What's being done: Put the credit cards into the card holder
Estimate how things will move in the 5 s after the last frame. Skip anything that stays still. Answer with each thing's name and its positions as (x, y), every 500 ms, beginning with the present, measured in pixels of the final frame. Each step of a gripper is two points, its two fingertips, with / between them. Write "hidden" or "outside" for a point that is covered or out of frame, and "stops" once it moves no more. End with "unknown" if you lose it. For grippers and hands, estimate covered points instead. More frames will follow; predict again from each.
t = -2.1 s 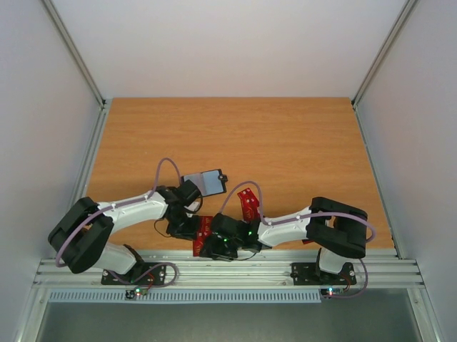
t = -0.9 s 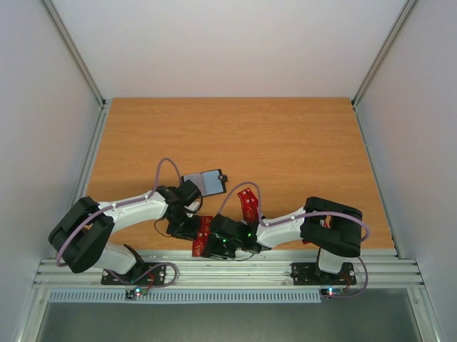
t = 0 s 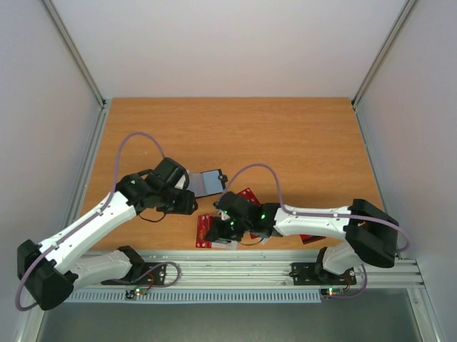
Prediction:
red VIP credit card: (206, 229) (220, 186) (227, 165) (224, 148) (219, 141) (213, 149) (204, 167) (199, 184) stops
robot's left gripper: (184, 206)/(197, 206) (194, 190)/(208, 190) (212, 165)/(221, 161) (215, 144)/(218, 140) (219, 138)/(219, 137) (217, 139)/(217, 139) (203, 168)/(203, 168) (198, 184)/(199, 184) stops
robot's right gripper: (205, 239)/(206, 239) (223, 198)/(223, 198) (232, 174)/(232, 175) (228, 159)/(228, 160) (225, 151)/(225, 151) (222, 146)/(226, 152) (224, 161)/(232, 167) (221, 173)/(228, 179) (219, 176)/(226, 181) stops

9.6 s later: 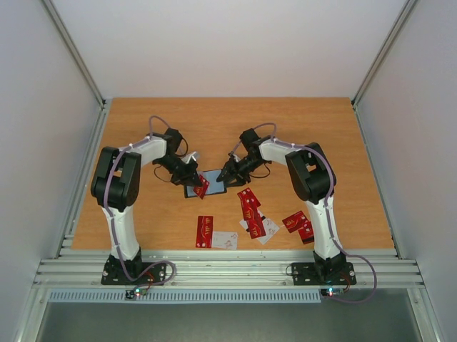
red VIP credit card: (201, 187) (203, 186) (205, 184) (206, 181) stops
robot's left gripper: (201, 186)/(202, 186) (203, 185)/(204, 185) (205, 181)/(205, 181) (206, 181)/(206, 181) (207, 178)/(207, 178) (207, 179)/(207, 179) (208, 179)/(209, 179) (208, 181)/(211, 178) (204, 184)/(214, 178) (196, 185)/(210, 180) (197, 186)/(207, 183)

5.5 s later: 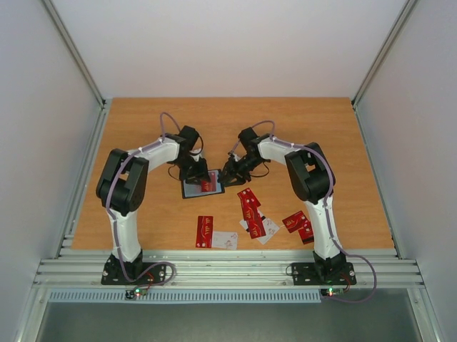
red VIP credit card: (208, 182) (213, 184) (219, 187) (223, 188) stops
black card holder with clear sleeves: (203, 184) (206, 186) (209, 188) stops
robot's left gripper: (201, 184)/(210, 181) (206, 183)/(214, 180) (209, 186)/(217, 182) (216, 191)/(224, 188) (214, 184)/(221, 183) (215, 186)/(217, 186) (215, 191)/(215, 191) stops
robot's right gripper: (218, 182)/(224, 186) (218, 182)/(224, 186) (220, 185)/(226, 189) (225, 186)/(232, 189) (226, 185)/(233, 189) (224, 187)/(230, 191) (225, 191)/(232, 195) stops

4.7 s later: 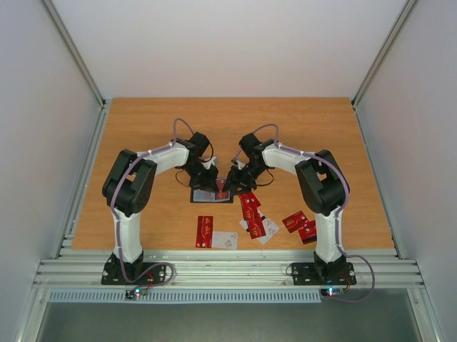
red VIP credit card: (222, 189) (222, 189) (216, 188) (209, 188) (205, 188) (201, 189) (201, 189) hidden hidden hidden (201, 189)
robot's left gripper: (217, 191)/(218, 191) (216, 190)/(216, 190) (202, 179)/(202, 179) (187, 186)/(187, 186) (187, 187)/(187, 187) (178, 184)/(179, 184) (175, 189)/(185, 186) (199, 208)/(209, 208) (224, 212)/(235, 214) (235, 213)/(247, 213) (236, 200)/(247, 200)
robot's right gripper: (223, 192)/(230, 195) (223, 191)/(230, 194) (219, 187)/(225, 190) (207, 184)/(214, 188) (197, 182)/(203, 185) (177, 178)/(184, 181) (186, 169)/(194, 170) (235, 196)/(245, 199) (257, 208)/(269, 212) (255, 210)/(266, 214) (255, 201)/(264, 205)

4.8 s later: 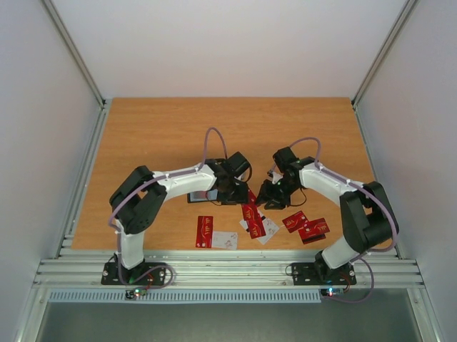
red VIP credit card: (255, 224) (255, 224) (254, 229) (254, 234) (254, 239) (254, 243) stops
red VIP credit card: (250, 210) (250, 210) (244, 215) (239, 219) (238, 222) (240, 223) (241, 224) hidden hidden hidden hidden
white card with black stripe: (253, 221) (253, 221) (251, 226) (249, 232) (249, 237) (249, 241) stops
robot's left gripper: (236, 203)/(248, 203) (240, 202)/(250, 202) (238, 204)/(248, 204) (231, 210)/(240, 210) (232, 214)/(241, 214) (235, 219)/(244, 220) (240, 224)/(247, 226) (246, 241)/(248, 242) (245, 239)/(247, 240) (246, 240)/(248, 241) (249, 242)/(250, 243)
robot's right gripper: (256, 203)/(265, 207) (252, 201)/(259, 205) (249, 205)/(256, 209) (240, 213)/(248, 216) (238, 223)/(246, 226) (242, 225)/(251, 228) (254, 221)/(264, 225) (268, 243)/(278, 248) (264, 245)/(273, 251) (260, 247)/(268, 254) (257, 247)/(265, 252)

